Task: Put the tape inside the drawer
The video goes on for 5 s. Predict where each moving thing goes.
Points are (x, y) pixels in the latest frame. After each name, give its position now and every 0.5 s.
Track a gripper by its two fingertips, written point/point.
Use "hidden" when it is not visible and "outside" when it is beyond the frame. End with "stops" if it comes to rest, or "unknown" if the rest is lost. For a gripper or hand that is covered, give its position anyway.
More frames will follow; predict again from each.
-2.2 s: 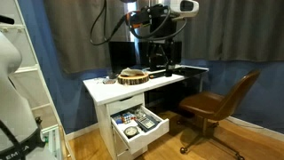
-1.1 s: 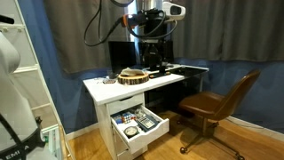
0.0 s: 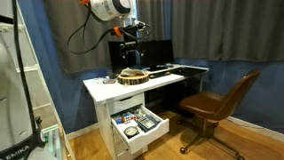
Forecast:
gripper: (142, 60)/(128, 62) (130, 61)/(118, 62) (125, 61)/(113, 63) (125, 61)/(113, 63) (125, 65)/(114, 66) (126, 71)/(115, 72) (126, 77)/(116, 78) (126, 79)/(117, 80) (126, 80)/(117, 81) (128, 84)/(119, 85) (130, 84)/(121, 85)

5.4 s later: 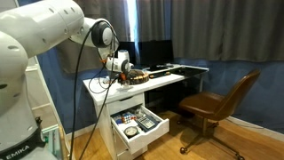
clear tape roll: (125, 87) (126, 87) (126, 84) hidden hidden hidden hidden hidden (135, 116) (133, 124) (132, 128)
gripper: (131, 84)/(122, 85) (130, 85)/(124, 86) (130, 85)/(124, 86) (130, 83)/(124, 83) (134, 86)/(129, 86) (138, 95)/(132, 95) (138, 94)/(132, 93) (136, 104)/(130, 103) (136, 115)/(130, 113) (133, 125)/(127, 122) (135, 127)/(130, 124)

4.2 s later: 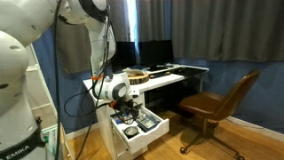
clear tape roll: (134, 120) (132, 126) (132, 129) stops
gripper: (135, 119)/(129, 117) (133, 126)/(128, 124) (136, 127)/(131, 124) (137, 128)/(130, 124) (139, 124)/(130, 120) (132, 117)/(124, 112) (123, 123)/(117, 118) (120, 126)/(119, 125) (124, 128)/(124, 128) (127, 130)/(127, 130) (133, 127)/(133, 127)

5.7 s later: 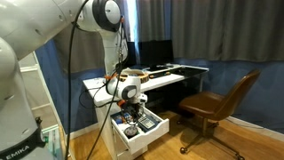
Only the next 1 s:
gripper: (135, 122)/(135, 122) (131, 116)/(131, 116) (129, 108)/(124, 105)

